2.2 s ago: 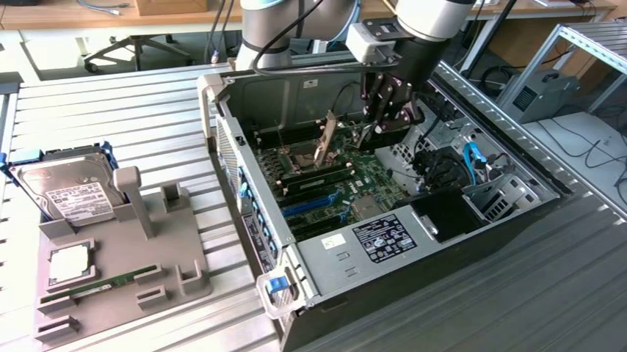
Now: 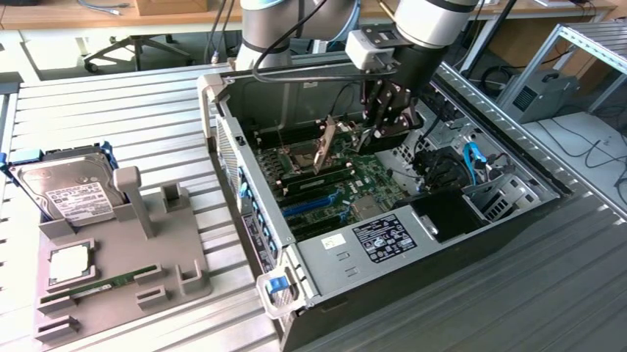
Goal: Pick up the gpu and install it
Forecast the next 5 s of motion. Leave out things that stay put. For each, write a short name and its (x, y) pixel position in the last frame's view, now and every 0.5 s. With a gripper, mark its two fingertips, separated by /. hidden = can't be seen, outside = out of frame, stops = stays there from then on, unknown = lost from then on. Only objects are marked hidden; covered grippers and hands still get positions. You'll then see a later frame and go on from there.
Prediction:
graphics card with metal bracket: (363, 139) (363, 139) (362, 140) (361, 141) (360, 141) (360, 142) (357, 144) (354, 148) (350, 151) (351, 154) (353, 157)
gripper: (366, 134)/(371, 141) (366, 134)/(371, 142) (364, 135)/(369, 142) (363, 135)/(368, 143) (362, 135)/(367, 143) (362, 136)/(367, 144) (362, 137)/(367, 145) (361, 139)/(365, 146) (351, 146)/(355, 154) (353, 149)/(358, 157) (354, 151)/(359, 159)

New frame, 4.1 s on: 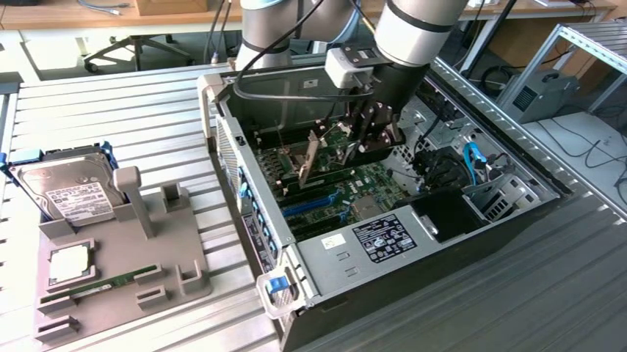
graphics card with metal bracket: (350, 152) (352, 154) (354, 157) (355, 159) (357, 161) (358, 162) (359, 164) (360, 165) stops
gripper: (351, 147)/(356, 155) (353, 150)/(358, 158) (355, 152)/(359, 160) (356, 154)/(361, 163) (357, 156)/(362, 164) (359, 158)/(364, 166) (360, 159)/(365, 168) (361, 160)/(366, 169) stops

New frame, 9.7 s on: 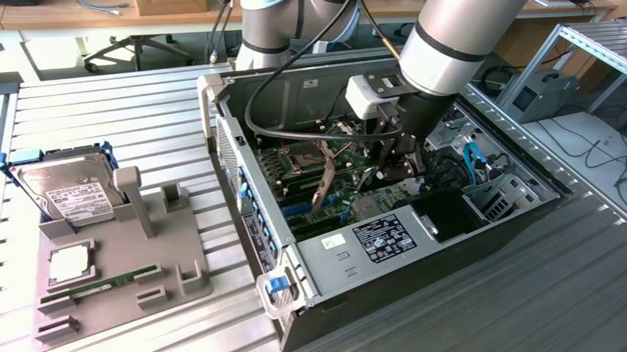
graphics card with metal bracket: (368, 176) (368, 176) (367, 175) (364, 174) (361, 174) (358, 173) (353, 173) (351, 171) (347, 168) (343, 166) (341, 166)
gripper: (368, 171)/(373, 180) (367, 171)/(373, 180) (366, 170)/(371, 179) (364, 169)/(369, 178) (362, 169)/(367, 178) (359, 169)/(364, 178) (355, 169)/(360, 178) (353, 167)/(358, 176) (349, 163)/(354, 172) (345, 161)/(350, 169) (343, 161)/(347, 170)

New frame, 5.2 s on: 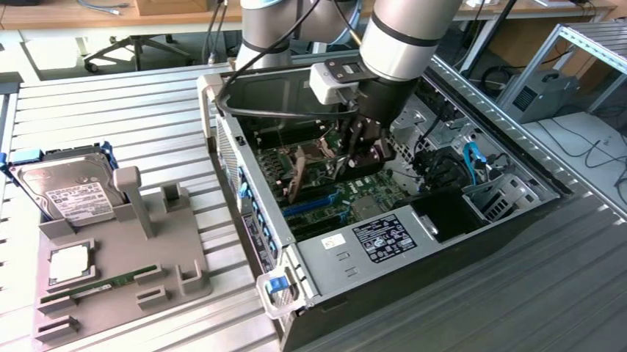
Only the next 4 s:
graphics card with metal bracket: (340, 166) (338, 166) (336, 166) (336, 166) (334, 168) (333, 169) (331, 169) stops
gripper: (342, 162)/(347, 170) (340, 162)/(345, 171) (340, 162)/(344, 171) (339, 163)/(344, 171) (337, 164)/(342, 173) (336, 165)/(341, 173) (334, 165)/(339, 174) stops

